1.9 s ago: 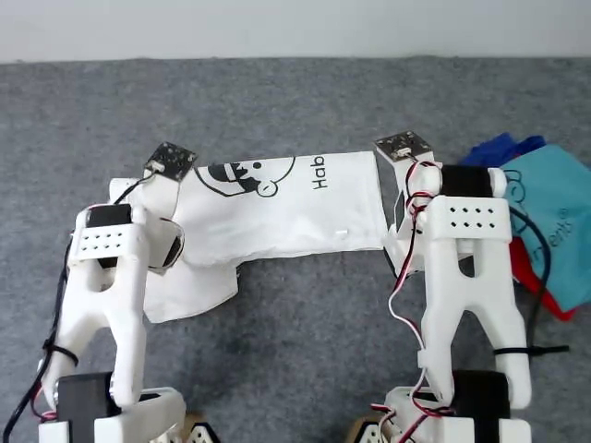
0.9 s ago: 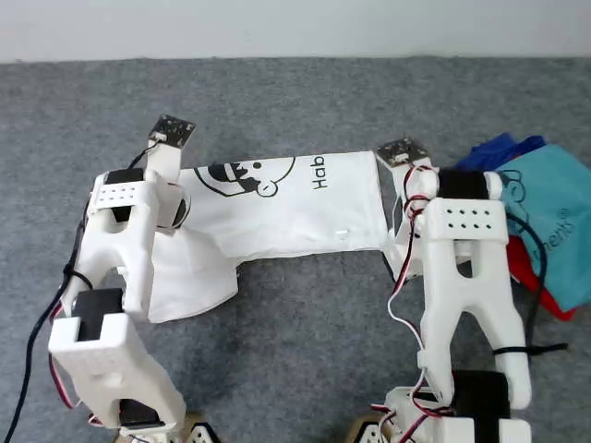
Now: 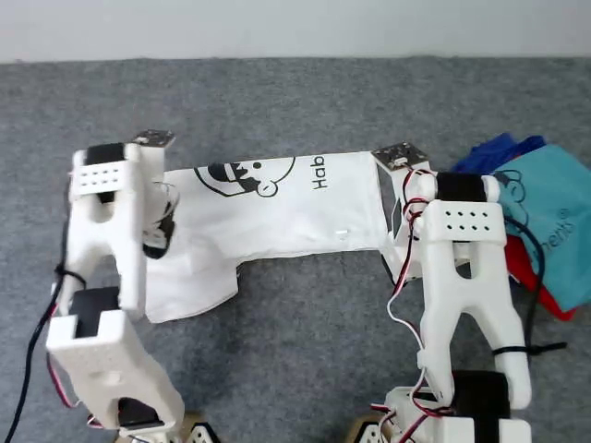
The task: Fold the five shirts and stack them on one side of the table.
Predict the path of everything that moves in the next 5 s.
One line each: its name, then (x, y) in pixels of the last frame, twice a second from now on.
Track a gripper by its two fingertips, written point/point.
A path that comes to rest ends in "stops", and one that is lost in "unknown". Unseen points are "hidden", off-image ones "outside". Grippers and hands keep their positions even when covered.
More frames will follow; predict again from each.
left gripper: (162, 258)/(151, 256) (205, 248)/(195, 246) (209, 250)/(199, 246) (194, 301)/(182, 294) (165, 327)/(154, 320) (164, 332)/(153, 325) (161, 322)/(151, 316) (160, 310)/(153, 306) (155, 290)/(148, 288) (168, 286)/(158, 281) (182, 307)/(170, 301)

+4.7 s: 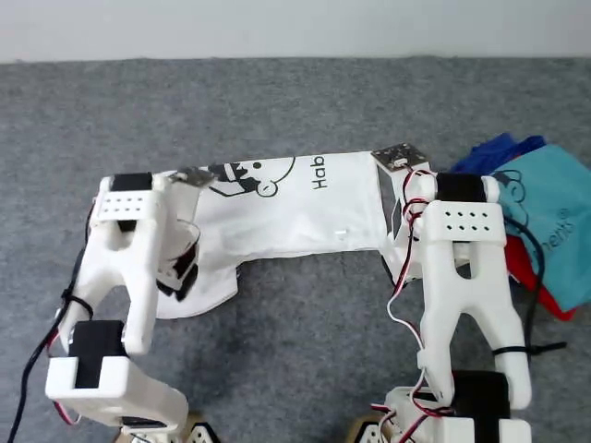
white printed T-shirt: (238, 221) (238, 221) (238, 221) (242, 217) (245, 213) stops
left gripper: (179, 301)/(167, 294) (184, 311)/(172, 305) (188, 321)/(177, 315) (188, 285)/(179, 280) (188, 249)/(181, 244) (189, 224)/(182, 221) (189, 208)/(181, 205) (200, 215)/(187, 209) (215, 236)/(198, 227) (223, 244)/(207, 235) (214, 219)/(201, 213)

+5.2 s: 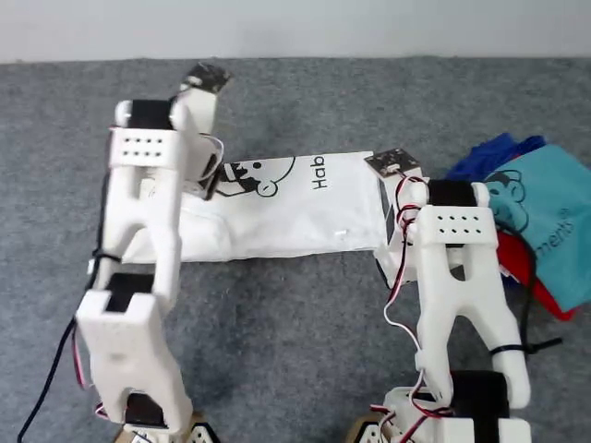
white printed T-shirt: (248, 210) (248, 210) (248, 210) (249, 210) (254, 211) (241, 211) (213, 209) (198, 208) (196, 211) (191, 214) (191, 214)
left gripper: (208, 201)/(195, 197) (167, 264)/(150, 259) (155, 271)/(139, 269) (156, 275)/(139, 273) (154, 274)/(137, 272) (141, 269)/(124, 268) (109, 270)/(92, 269) (102, 270)/(84, 269) stops
right gripper: (388, 287)/(402, 284) (395, 237)/(412, 234) (379, 225)/(396, 221) (361, 224)/(377, 219) (367, 213)/(374, 211) (302, 200)/(309, 197) (223, 200)/(228, 195) (164, 222)/(169, 217) (156, 240)/(162, 235) (147, 255)/(152, 251) (145, 258)/(155, 250)

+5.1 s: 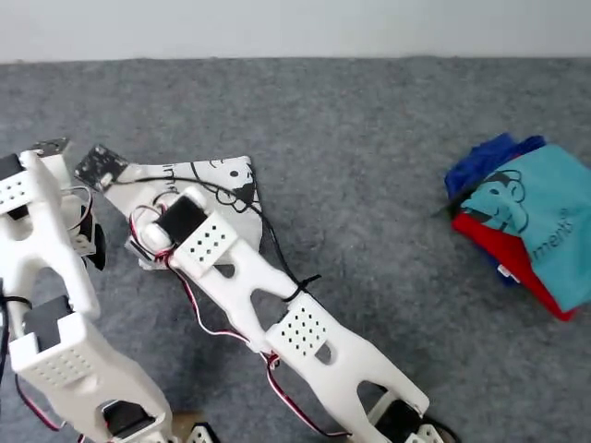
white printed T-shirt: (191, 214) (187, 216) (187, 217) (186, 217) (188, 218) (237, 204) (293, 201) (303, 204) stops
left gripper: (102, 270)/(84, 269) (102, 270)/(84, 269) (102, 270)/(84, 269) (102, 270)/(84, 269) (102, 270)/(84, 269) (102, 270)/(84, 269) (104, 273)/(87, 273) (105, 275)/(88, 275) (111, 280)/(93, 280) (117, 279)/(99, 279) (117, 279)/(100, 279)
right gripper: (145, 258)/(156, 249) (211, 205)/(224, 196) (231, 217)/(245, 208) (232, 223)/(242, 216) (235, 225)/(241, 221) (291, 211)/(297, 208) (346, 223)/(354, 222) (342, 222)/(355, 220) (304, 186)/(318, 181) (278, 192)/(292, 185) (266, 204)/(279, 197)

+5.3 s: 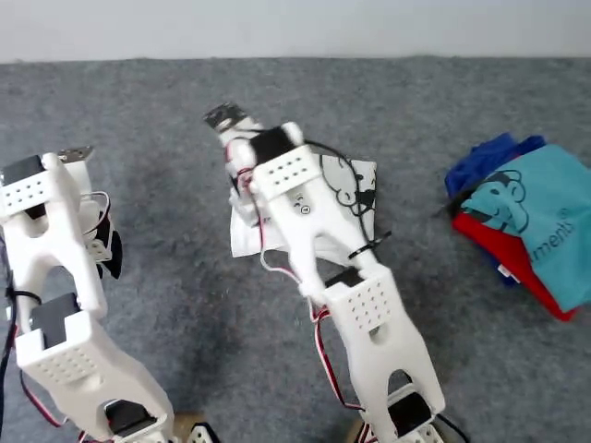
white printed T-shirt: (303, 207) (300, 211) (302, 209) (302, 209) (303, 204) (303, 203) (302, 203) (300, 202) (295, 197) (313, 179) (402, 177)
left gripper: (117, 279)/(100, 279) (117, 279)/(100, 279) (118, 280)/(100, 280) (120, 286)/(103, 286) (122, 291)/(106, 291) stops
right gripper: (247, 219)/(259, 211) (227, 258)/(239, 250) (232, 230)/(244, 223) (267, 196)/(280, 190) (278, 186)/(291, 181) (286, 174)/(299, 169) (313, 200)/(328, 196) (339, 228)/(352, 226) (337, 218)/(343, 216) (360, 180)/(367, 179) (454, 183)/(461, 184)

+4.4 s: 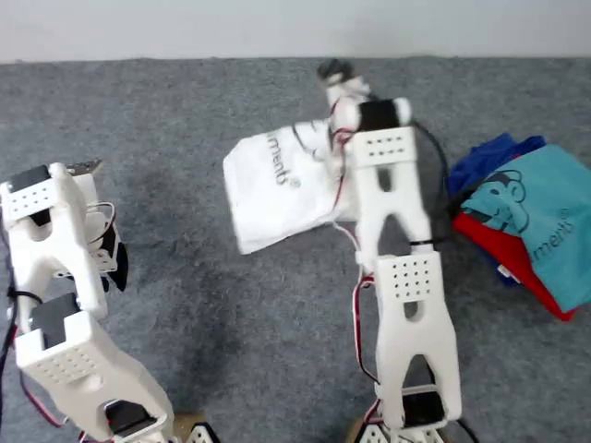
white printed T-shirt: (295, 179) (384, 178) (473, 176) (519, 187) (537, 207) (541, 212) (539, 219) stops
left gripper: (123, 292)/(106, 293) (123, 292)/(106, 293) (123, 292)/(106, 293) (123, 292)/(106, 293) (123, 292)/(106, 293) (123, 292)/(106, 293) (123, 292)/(106, 293) (123, 292)/(106, 293) (152, 287)/(135, 285) (179, 285)/(163, 281) (197, 300)/(183, 294)
right gripper: (342, 180)/(348, 178) (436, 183)/(442, 183) (529, 185)/(536, 187) outside outside outside (582, 221)/(589, 229) (500, 218)/(513, 223) (446, 211)/(461, 213) (398, 212)/(414, 212) (377, 248)/(390, 246)

